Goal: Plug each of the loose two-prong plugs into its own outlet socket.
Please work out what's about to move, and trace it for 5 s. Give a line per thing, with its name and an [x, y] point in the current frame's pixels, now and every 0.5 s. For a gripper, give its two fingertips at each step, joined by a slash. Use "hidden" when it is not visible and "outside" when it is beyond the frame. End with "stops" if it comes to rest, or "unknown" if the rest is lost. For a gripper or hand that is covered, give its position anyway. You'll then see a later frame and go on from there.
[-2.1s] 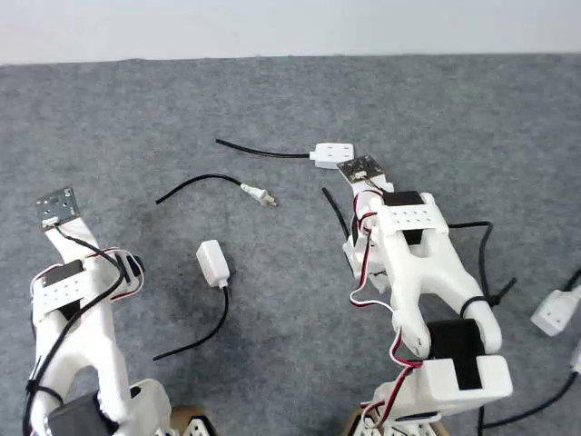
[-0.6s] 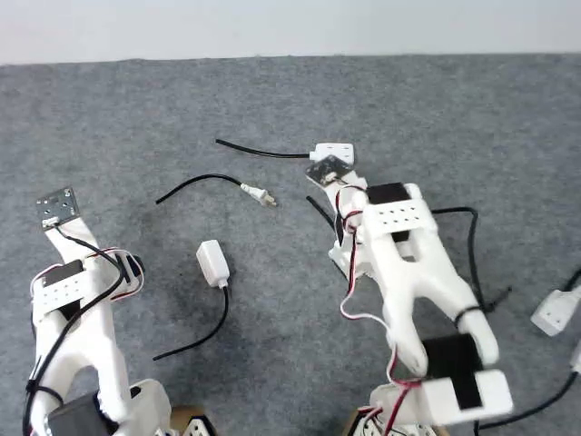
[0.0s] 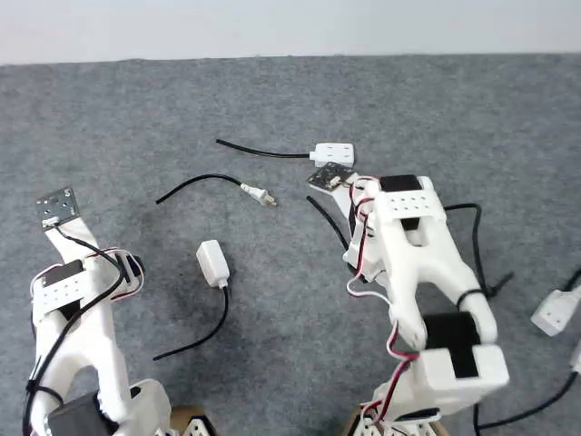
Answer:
white two-prong plug with black cord: [345, 243] [346, 245] [348, 246] [352, 219] [309, 201] [262, 212] [244, 228] [268, 223] [289, 219] [299, 215] [299, 215]
left gripper: [98, 270]/[136, 262] [98, 270]/[136, 262] [98, 270]/[136, 262] [99, 270]/[137, 262] [127, 266]/[159, 265] [158, 269]/[183, 278] [174, 276]/[196, 290] [165, 269]/[200, 279] [159, 262]/[203, 266] [169, 255]/[208, 250] [199, 258]/[235, 255]
right gripper: [360, 281]/[380, 267] [364, 281]/[382, 268] [369, 283]/[381, 272] [364, 257]/[374, 251] [316, 248]/[326, 243] [272, 260]/[281, 253] [253, 267]/[262, 259] [261, 258]/[270, 251] [269, 249]/[279, 244] [277, 244]/[287, 239] [277, 244]/[287, 239]

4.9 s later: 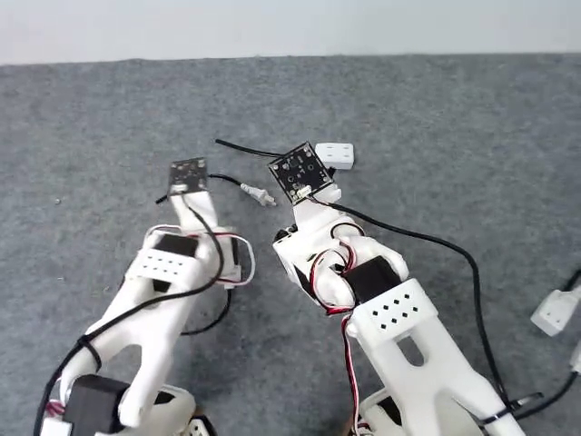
white two-prong plug with black cord: [299, 215] [299, 215] [299, 216] [296, 218] [270, 221] [257, 221] [248, 219] [246, 223] [244, 227] [241, 233] [241, 231]
white outlet socket with black cord: [215, 286] [217, 285] [218, 285] [218, 285] [218, 285] [218, 285] [219, 285] [224, 286] [229, 288] [233, 296] [233, 295]
left gripper: [197, 258]/[232, 254] [206, 257]/[247, 257] [198, 254]/[252, 255] [146, 253]/[203, 241] [129, 253]/[184, 239] [126, 254]/[181, 241] [130, 253]/[185, 244] [130, 253]/[186, 244] [131, 253]/[186, 245] [132, 255]/[187, 247] [123, 253]/[178, 243]
right gripper: [277, 244]/[287, 239] [277, 244]/[287, 239] [275, 244]/[285, 238] [263, 242]/[273, 238] [241, 251]/[251, 246] [232, 253]/[242, 247] [227, 253]/[237, 247] [229, 257]/[239, 252] [230, 262]/[240, 257] [232, 271]/[242, 265] [231, 271]/[241, 265]

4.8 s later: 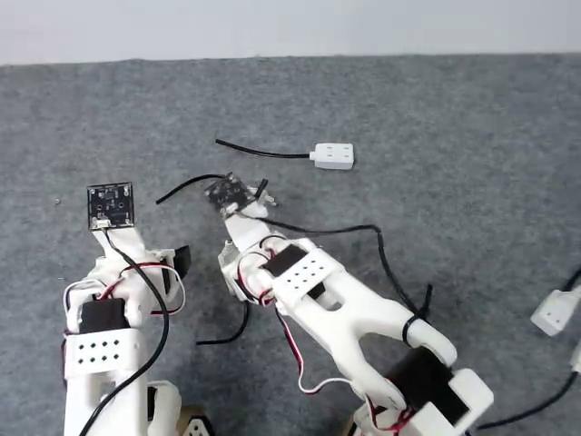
white two-prong plug with black cord: [243, 231] [238, 233] [223, 213] [279, 170] [483, 191] [547, 252] [547, 277] stops
white outlet socket with black cord: [234, 294] [231, 296] [228, 288] [269, 253] [437, 256] [497, 282] [500, 298] stops
white outlet socket with black cord: [307, 154] [307, 154] [307, 154] [307, 154] [307, 154] [307, 154] [307, 154] [306, 151] [297, 144] [285, 137] [285, 137]
left gripper: [132, 255]/[187, 248] [111, 251]/[163, 236] [103, 251]/[154, 232] [103, 252]/[153, 232] [112, 248]/[164, 230] [115, 248]/[167, 231] [132, 251]/[180, 243] [135, 249]/[182, 245] [136, 247]/[182, 245] [136, 246]/[182, 244] [132, 214]/[181, 213]
right gripper: [232, 270]/[242, 264] [228, 272]/[239, 267] [221, 265]/[231, 259] [268, 232]/[278, 227] [448, 234]/[459, 235] [496, 261]/[520, 263] [414, 212]/[439, 207] [365, 186]/[385, 171] [333, 167]/[348, 145] [324, 167]/[339, 146] [353, 166]/[375, 158]

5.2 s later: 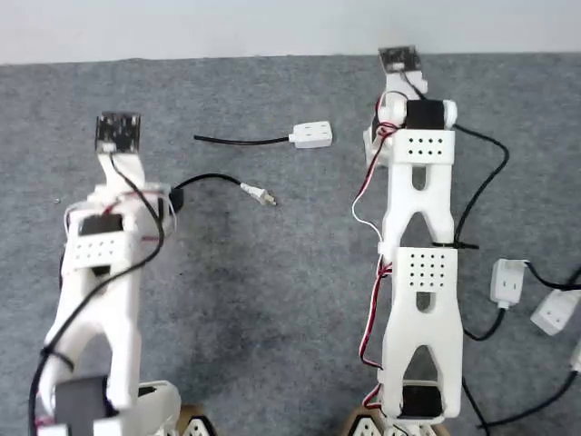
white outlet socket with black cord: [285, 137] [285, 137] [285, 137] [285, 137] [286, 144] [287, 153] stops
left gripper: [130, 193]/[180, 193] [134, 144]/[174, 140] [184, 138]/[219, 138] [191, 158]/[220, 159] [201, 168]/[224, 171] [212, 177]/[227, 181] [212, 170]/[227, 177] [204, 154]/[223, 163] [202, 152]/[222, 163] [206, 168]/[226, 182] [210, 177]/[230, 191]
right gripper: [374, 162]/[399, 160] [375, 175]/[401, 173] [371, 189]/[397, 185] stops

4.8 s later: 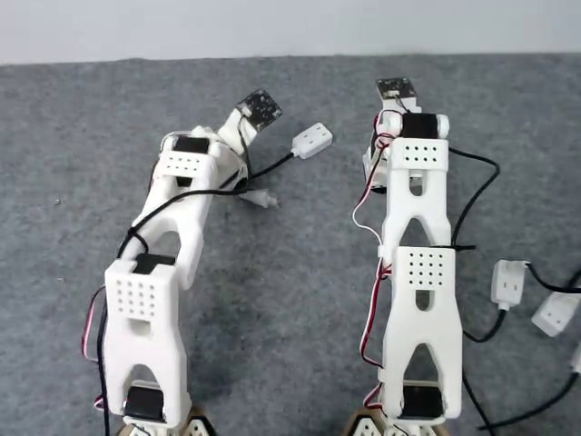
white outlet socket with black cord: [288, 156] [288, 156] [285, 153] [253, 149] [235, 198] [243, 255] [251, 271] stops
white two-prong plug with black cord: [225, 196] [224, 200] [225, 197] [213, 203] [203, 243] [203, 266] [205, 264] hidden hidden hidden [203, 268]
left gripper: [210, 177]/[231, 191] [211, 178]/[229, 193] [228, 185]/[234, 191] [209, 176]/[215, 180] [203, 217]/[210, 222] [206, 291]/[217, 300] [213, 312]/[260, 338] [192, 281]/[241, 297] [134, 289]/[177, 292] [77, 298]/[113, 287] [32, 304]/[62, 283]
right gripper: [375, 191]/[400, 187] [375, 191]/[400, 187] [375, 191]/[400, 187] [375, 191]/[400, 187] [375, 191]/[400, 187] [375, 191]/[400, 187] [375, 191]/[400, 187] [375, 191]/[400, 187] [310, 222]/[334, 213] [246, 252]/[267, 239] [195, 278]/[214, 261]

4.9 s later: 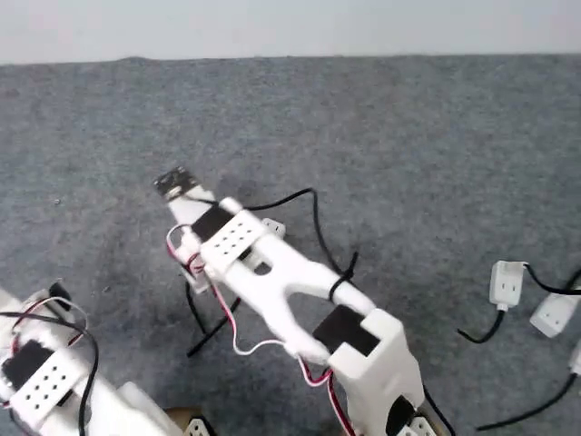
white two-prong plug with black cord: [203, 268] hidden hidden hidden hidden hidden [351, 298] [343, 296] stops
left gripper: [32, 304]/[62, 283] [31, 304]/[61, 283] [30, 304]/[60, 283] [29, 303]/[60, 282] [34, 301]/[66, 280] [39, 299]/[73, 278] [45, 296]/[79, 276] stops
right gripper: [194, 277]/[214, 260] [197, 280]/[214, 266] [200, 283]/[214, 271] [203, 286]/[213, 277] [278, 276]/[296, 270] [353, 266]/[378, 263] [428, 256]/[460, 255] [393, 264]/[422, 259] [372, 285]/[397, 274] [374, 293]/[389, 274] [380, 296]/[383, 270]

